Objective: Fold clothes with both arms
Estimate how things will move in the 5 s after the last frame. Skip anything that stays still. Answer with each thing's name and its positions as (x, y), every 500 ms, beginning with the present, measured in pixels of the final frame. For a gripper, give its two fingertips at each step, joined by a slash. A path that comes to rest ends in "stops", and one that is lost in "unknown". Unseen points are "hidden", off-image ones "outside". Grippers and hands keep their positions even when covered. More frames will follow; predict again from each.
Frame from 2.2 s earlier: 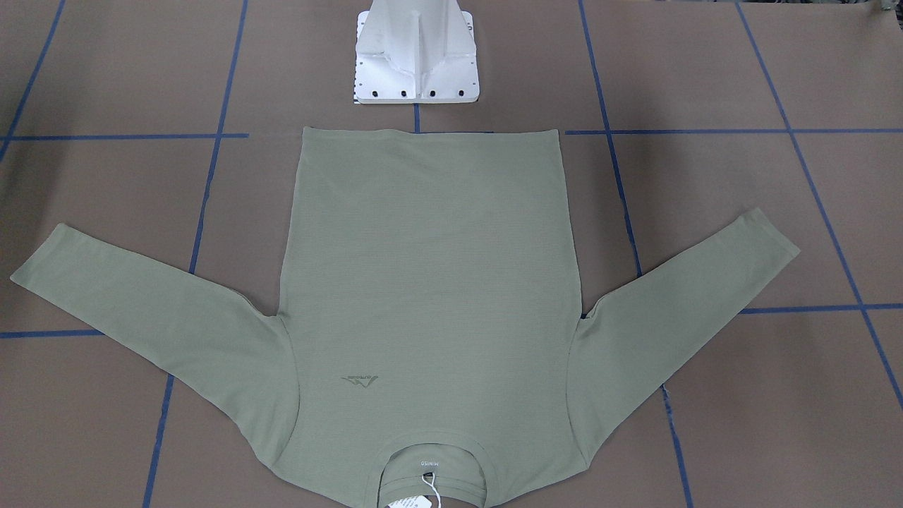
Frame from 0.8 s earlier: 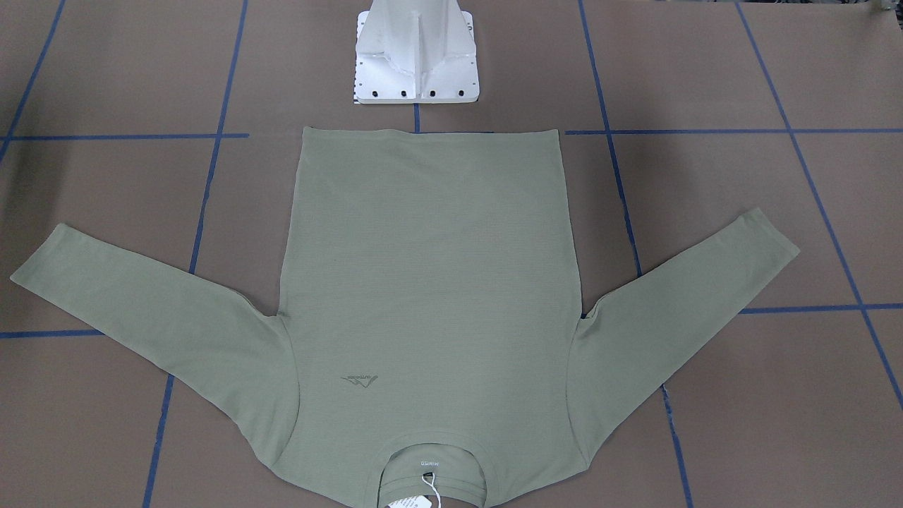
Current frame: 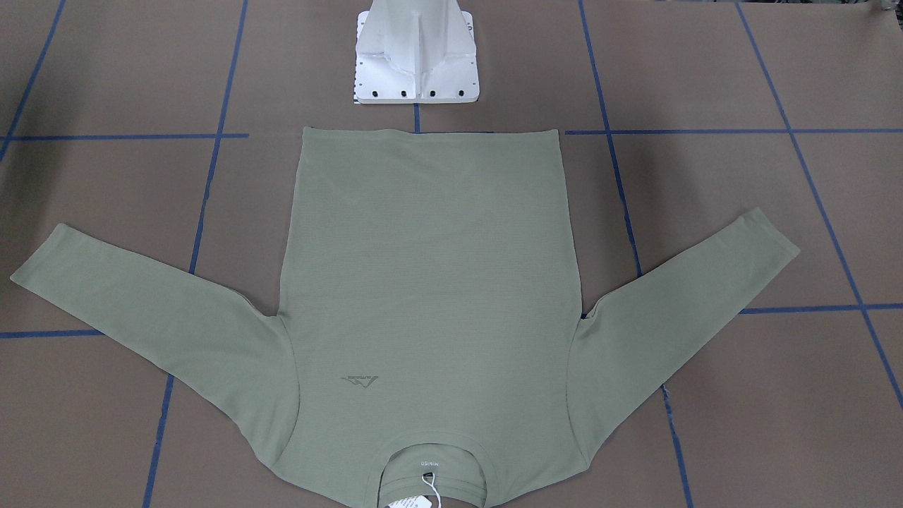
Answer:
robot's right gripper: outside outside (21, 270)/outside (33, 271)/(7, 271) (38, 277)/(14, 278) (36, 276)/(12, 277) (32, 277)/(8, 277) (31, 279)/(10, 279) (19, 281)/(17, 281) (27, 270)/(25, 270) (91, 260)/(89, 260)

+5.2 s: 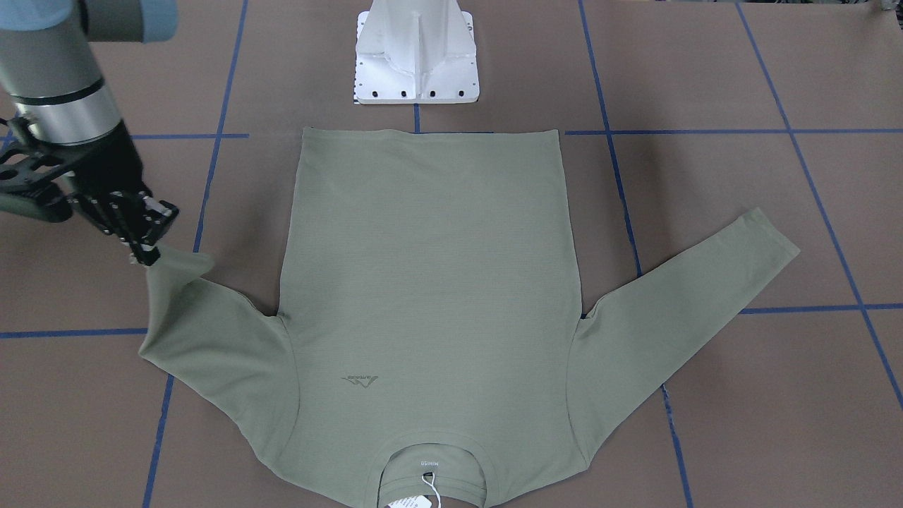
olive green long-sleeve shirt: (440, 323) (451, 322) (460, 322) stops
robot's left gripper: outside outside outside outside outside outside outside outside/(849, 186) (821, 205)/(769, 183) (794, 211)/(746, 194) (791, 218)/(747, 202)
robot's right gripper: (151, 263)/(149, 262) (347, 303)/(345, 302) (479, 324)/(477, 323) (522, 323)/(520, 322) (539, 328)/(534, 325) (572, 333)/(524, 315) (473, 346)/(395, 326) (148, 322)/(62, 326) outside outside outside

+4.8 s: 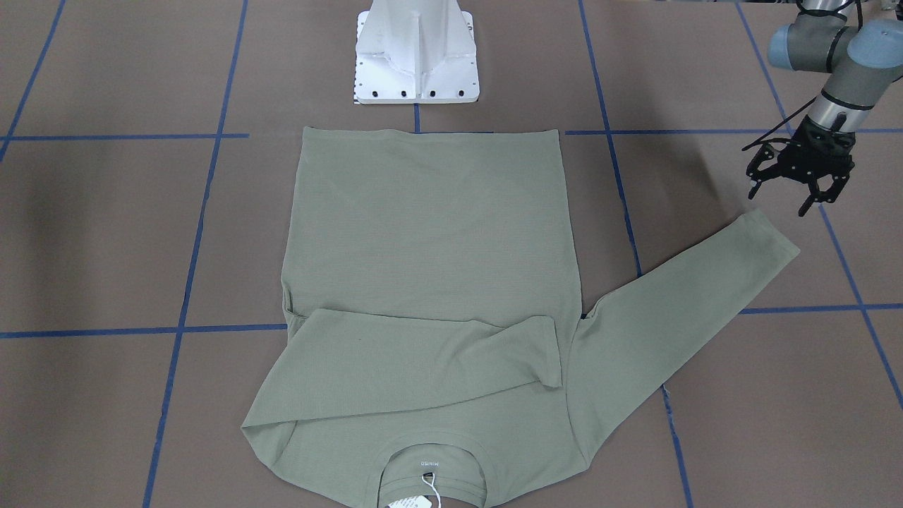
olive green long-sleeve shirt: (460, 322) (460, 322) (460, 322) (459, 322) (458, 323) (457, 323) (450, 324) (441, 325) (436, 325) stops
robot's left gripper: (796, 216)/(750, 200) (782, 219)/(741, 204) (776, 221)/(742, 208) (769, 222)/(744, 212) (755, 219)/(754, 219) (741, 220)/(741, 220) (733, 251)/(733, 251) (634, 287)/(634, 286) (408, 309)/(408, 309) (320, 282)/(319, 282) (324, 270)/(294, 258)

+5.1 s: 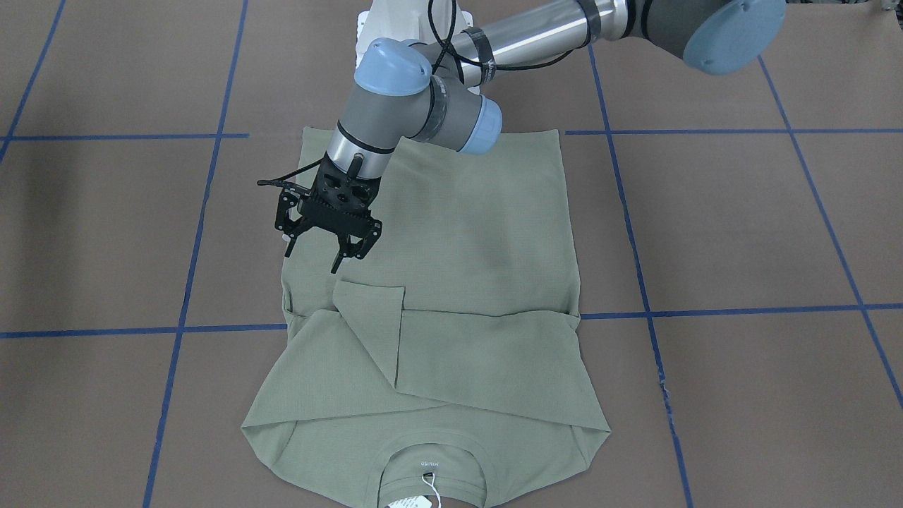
robot's left gripper: (330, 268)/(294, 255) (453, 262)/(399, 240) (571, 257)/(514, 233) (645, 239)/(588, 211) (669, 232)/(613, 202) stops
robot's right gripper: outside outside (73, 273)/outside (255, 276)/(187, 281) (369, 277)/(309, 276) (408, 290)/(363, 288) (410, 289)/(382, 288) (408, 294)/(381, 293) (405, 292)/(383, 292) (402, 292)/(382, 292) (395, 293)/(395, 293)

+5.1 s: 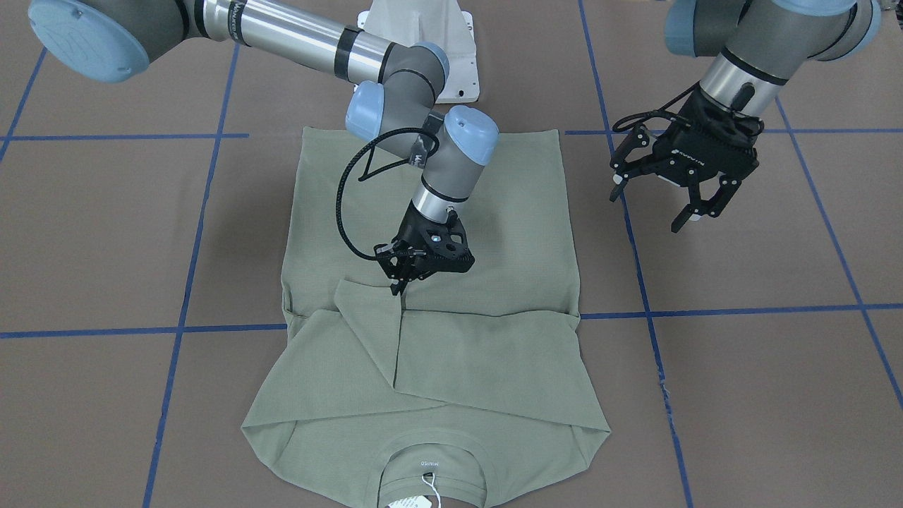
robot's left gripper: (670, 229)/(614, 200) (670, 228)/(614, 200) (669, 228)/(613, 200) (670, 228)/(614, 200) (665, 228)/(609, 199) (649, 208)/(595, 183) (616, 158)/(569, 139) (581, 134)/(548, 124) (572, 140)/(547, 138) (565, 142)/(540, 140) (558, 143)/(533, 141)
robot's right gripper: (395, 293)/(395, 293) (356, 320)/(355, 320) (287, 349)/(286, 349) (289, 362)/(271, 363) (331, 347)/(276, 353) (323, 252)/(266, 253) (310, 161)/(262, 161) (307, 140)/(272, 140) stops

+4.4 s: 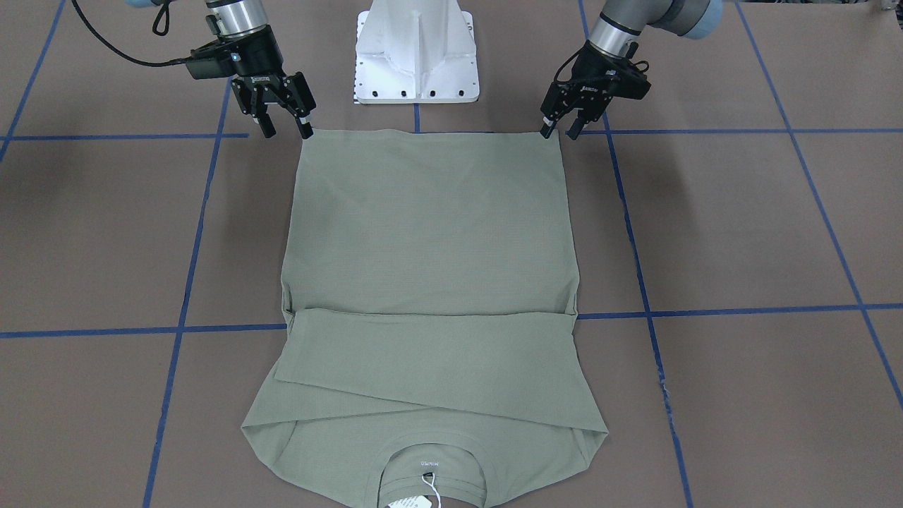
robot's left gripper: (567, 140)/(542, 139) (559, 143)/(534, 141) (558, 142)/(533, 140) (559, 141)/(533, 139) (556, 142)/(534, 140) (547, 143)/(540, 142) (543, 141)/(541, 141) (532, 128)/(530, 128) (525, 118)/(524, 118) stops
robot's right gripper: (308, 140)/(273, 139) (308, 141)/(274, 140) (309, 140)/(274, 140) (309, 140)/(275, 139) (310, 140)/(275, 139) (311, 140)/(275, 139) (315, 140)/(281, 138) (321, 141)/(293, 134) (322, 144)/(294, 137) (325, 137)/(299, 132) (325, 135)/(299, 130)

